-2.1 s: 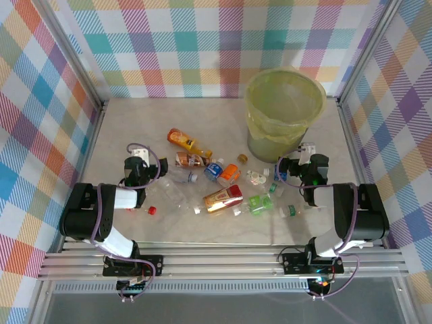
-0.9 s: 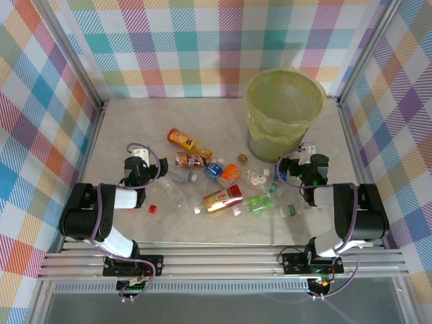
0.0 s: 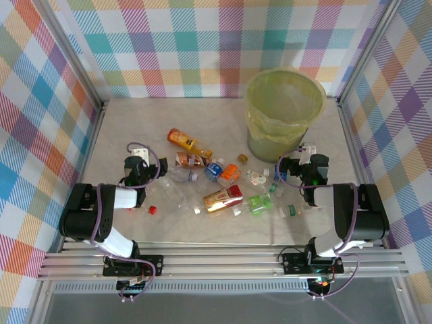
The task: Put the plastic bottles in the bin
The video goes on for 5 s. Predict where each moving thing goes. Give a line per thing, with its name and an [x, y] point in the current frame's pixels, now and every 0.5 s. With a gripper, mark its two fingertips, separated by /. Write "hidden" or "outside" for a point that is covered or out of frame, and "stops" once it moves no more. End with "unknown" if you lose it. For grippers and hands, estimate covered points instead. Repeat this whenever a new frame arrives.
clear cola bottle with red cap: [124, 198] [124, 198] [124, 198] [124, 198] [124, 198] [124, 198] [121, 202] [116, 183] [122, 153] [163, 132] [200, 133]
robot's left gripper: [139, 160]/[161, 159] [132, 153]/[155, 151] [113, 157]/[136, 147] [110, 193]/[129, 174] [111, 208]/[125, 187] [119, 211]/[131, 190] [119, 209]/[126, 197] [110, 187]/[116, 176] [121, 154]/[129, 145] [169, 128]/[179, 128] [208, 130]/[216, 137]
robot's right gripper: [283, 156]/[305, 155] [292, 150]/[316, 151] [304, 151]/[327, 159] [306, 159]/[329, 170] [302, 165]/[324, 177] [301, 165]/[323, 177] [303, 165]/[326, 177] [305, 158]/[328, 170] [294, 148]/[315, 157] [264, 128]/[281, 132] [223, 119]/[236, 117]

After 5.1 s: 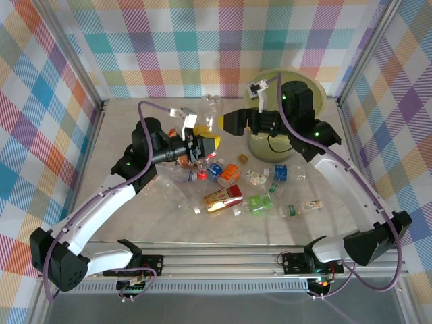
clear cola bottle with red cap: [207, 134] [213, 134] [224, 123] [248, 100] [278, 76] [274, 99] hidden hidden hidden hidden hidden
robot's left gripper: [212, 131]/[219, 138] [220, 132]/[227, 140] [213, 126]/[229, 142] [187, 126]/[208, 139] [179, 130]/[202, 138] [178, 132]/[202, 138] [175, 135]/[200, 140] [174, 137]/[199, 141] [172, 138]/[198, 141] [168, 137]/[194, 139] [168, 138]/[194, 140]
robot's right gripper: [219, 121]/[232, 117] [206, 122]/[216, 117] [212, 116]/[217, 114] [263, 58]/[273, 58] [274, 59]/[284, 58] [266, 89]/[277, 88] [258, 103]/[271, 102] [255, 102]/[269, 102] [258, 91]/[277, 91] [288, 107]/[315, 113] [304, 174]/[327, 190]

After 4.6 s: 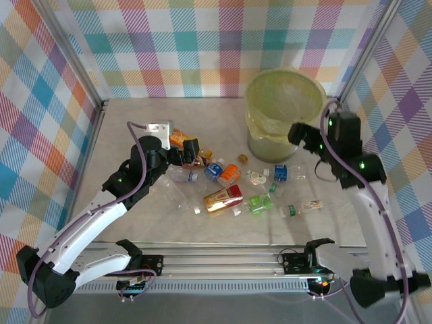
clear bottle with green neck band: [302, 208] [302, 208] [302, 208] [303, 209] [306, 212] [311, 196] [319, 160] [318, 116] [307, 90] [297, 94] hidden
robot's left gripper: [168, 137]/[194, 139] [169, 138]/[195, 141] [170, 139]/[196, 142] [170, 139]/[196, 142] [170, 139]/[196, 142] [165, 139]/[191, 140] [163, 143]/[189, 141] [166, 145]/[192, 143] stops
robot's right gripper: [295, 129]/[322, 138] [304, 181]/[326, 199] [302, 200]/[320, 221] [300, 199]/[316, 220] [302, 203]/[314, 220] [306, 204]/[314, 215] [314, 160]/[325, 170] [315, 104]/[327, 113] [300, 69]/[313, 77] [290, 88]/[303, 95] [287, 106]/[300, 112]

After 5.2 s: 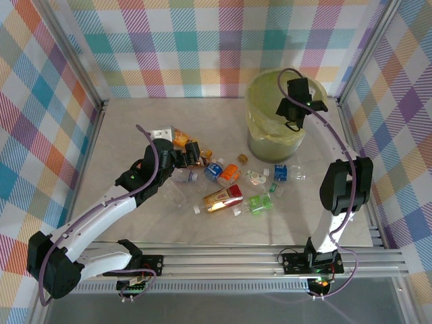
clear bottle with lime green label: [256, 205] [256, 205] [256, 205] [256, 205] [256, 205] [256, 205] [256, 205] [257, 206] [261, 211] [264, 213] [270, 188]
robot's right gripper: [285, 109]/[301, 116] [283, 106]/[302, 114] [279, 97]/[304, 103] [285, 112]/[313, 118] [274, 173]/[299, 183] [261, 195]/[282, 211] [251, 197]/[270, 214] [248, 196]/[266, 213] [254, 202]/[270, 217] [259, 206]/[270, 216] [262, 197]/[273, 203]

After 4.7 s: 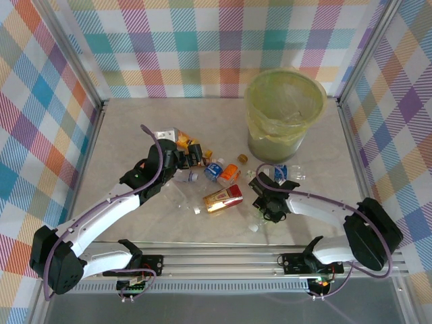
clear bottle with lime green label: [265, 214] [274, 170] [283, 126] [288, 92] [279, 96] [272, 103] hidden hidden hidden hidden hidden
robot's left gripper: [171, 149]/[196, 147] [171, 149]/[196, 147] [172, 150]/[196, 147] [171, 148]/[195, 146] [169, 148]/[193, 146] [168, 148]/[192, 145] [167, 148]/[192, 145] [167, 148]/[191, 145] [157, 158]/[181, 152] [129, 169]/[152, 157] [133, 181]/[153, 168]
robot's right gripper: [260, 205]/[271, 213] [264, 184]/[276, 190] [267, 127]/[281, 129] [278, 77]/[291, 78] [269, 87]/[281, 86] [260, 105]/[274, 105] [256, 110]/[275, 110] [262, 105]/[285, 106] [275, 106]/[303, 108] [290, 135]/[318, 141] [290, 142]/[316, 150]

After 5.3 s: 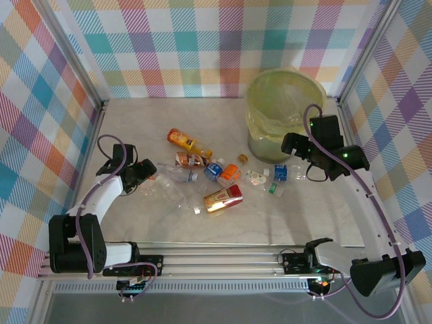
clear bottle with orange cap and label: [146, 180] [146, 180] [139, 180] [130, 174] [147, 161] [181, 148] [197, 139] [210, 132] [222, 125] [265, 94] [276, 93]
robot's left gripper: [134, 183]/[150, 170] [137, 187]/[151, 174] [135, 192]/[146, 179] [133, 187]/[142, 177] [138, 160]/[147, 153] [178, 151]/[188, 151] [197, 149]/[207, 151] [199, 148]/[212, 152] [189, 143]/[208, 150] [183, 142]/[204, 147] [179, 143]/[202, 146]
robot's right gripper: [289, 143]/[315, 151] [287, 142]/[314, 150] [285, 141]/[311, 150] [282, 142]/[307, 150] [266, 141]/[290, 147] [214, 135]/[233, 136] [193, 135]/[207, 138] [193, 136]/[200, 138] [211, 118]/[219, 120] [267, 69]/[276, 74] [268, 86]/[277, 92]

